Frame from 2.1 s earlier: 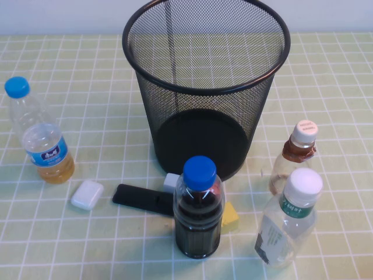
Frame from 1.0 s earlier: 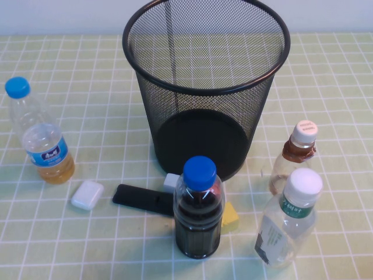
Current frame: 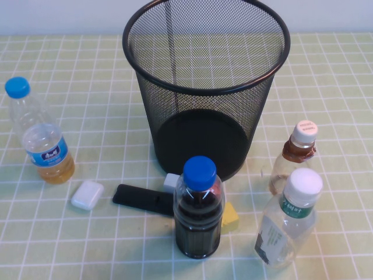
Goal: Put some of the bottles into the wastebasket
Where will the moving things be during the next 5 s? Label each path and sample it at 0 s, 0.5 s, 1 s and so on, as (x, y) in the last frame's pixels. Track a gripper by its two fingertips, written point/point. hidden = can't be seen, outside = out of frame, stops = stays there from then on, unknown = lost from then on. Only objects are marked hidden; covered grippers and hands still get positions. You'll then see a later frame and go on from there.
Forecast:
clear bottle with green neck label: (288, 220) (288, 220) (288, 220) (288, 220) (288, 220) (288, 220) (290, 218) (289, 202) (301, 142) (340, 84) (318, 29)
robot's right gripper: outside outside outside outside outside (330, 199)/outside (319, 191)/(350, 179) (341, 174)/(348, 171) outside outside outside

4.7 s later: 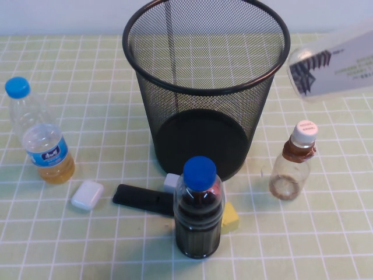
clear bottle with green neck label: (350, 60) (297, 9) (252, 54) (225, 85) (223, 92) (221, 93) (215, 95) (209, 97) (187, 114) (190, 111) (196, 118)
robot's right gripper: outside outside outside (246, 38)/(252, 35) (241, 46)/(260, 35) (243, 37)/(269, 23) (268, 17)/(296, 1) outside outside (344, 122)/outside (327, 111)/(355, 106)

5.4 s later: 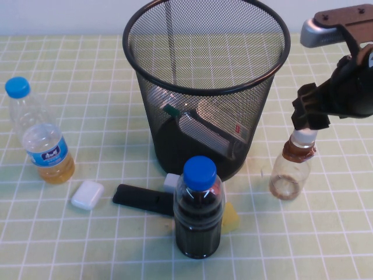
small clear bottle with brown neck label: (293, 162) (293, 162) (295, 161) (305, 150) (337, 72) (305, 1) (230, 21) (234, 67) (214, 108) (221, 133) (224, 138)
robot's right gripper: (315, 122)/(355, 112) (314, 131)/(338, 125) (319, 134)/(336, 130) (340, 121)/(355, 116) outside outside outside (272, 8)/outside (283, 18)/(305, 6) outside outside

